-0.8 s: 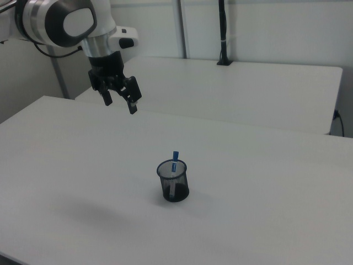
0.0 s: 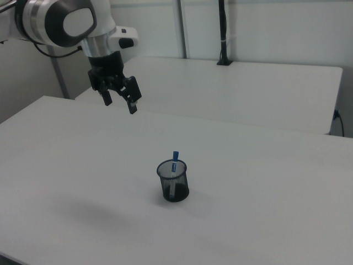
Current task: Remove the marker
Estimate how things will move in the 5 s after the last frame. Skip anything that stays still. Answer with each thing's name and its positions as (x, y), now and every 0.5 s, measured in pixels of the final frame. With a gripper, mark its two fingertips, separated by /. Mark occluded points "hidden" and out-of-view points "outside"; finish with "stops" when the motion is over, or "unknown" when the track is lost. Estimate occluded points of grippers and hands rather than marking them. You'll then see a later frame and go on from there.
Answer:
blue and white marker: (174, 174) (174, 174) (174, 174) (174, 174) (174, 174) (171, 170) (160, 152) (149, 134) (136, 131) (120, 153) (111, 170)
gripper: (134, 112)/(111, 105) (149, 117)/(121, 115) (170, 129)/(144, 129) (183, 141)/(158, 141) (186, 153)/(165, 154) (181, 156)/(175, 156) (183, 150)/(178, 150) (173, 109)/(167, 108) (137, 113)/(132, 112) (121, 142)/(117, 140) (125, 157)/(121, 155)

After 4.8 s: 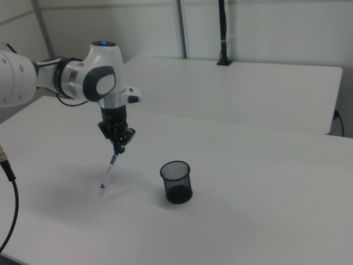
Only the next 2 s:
blue and white marker: (110, 168) (114, 174) (117, 177) stops
gripper: (122, 152)/(118, 151) (129, 161)/(125, 160) (135, 164)/(125, 161) (140, 141)/(122, 136) (124, 113)/(105, 107)

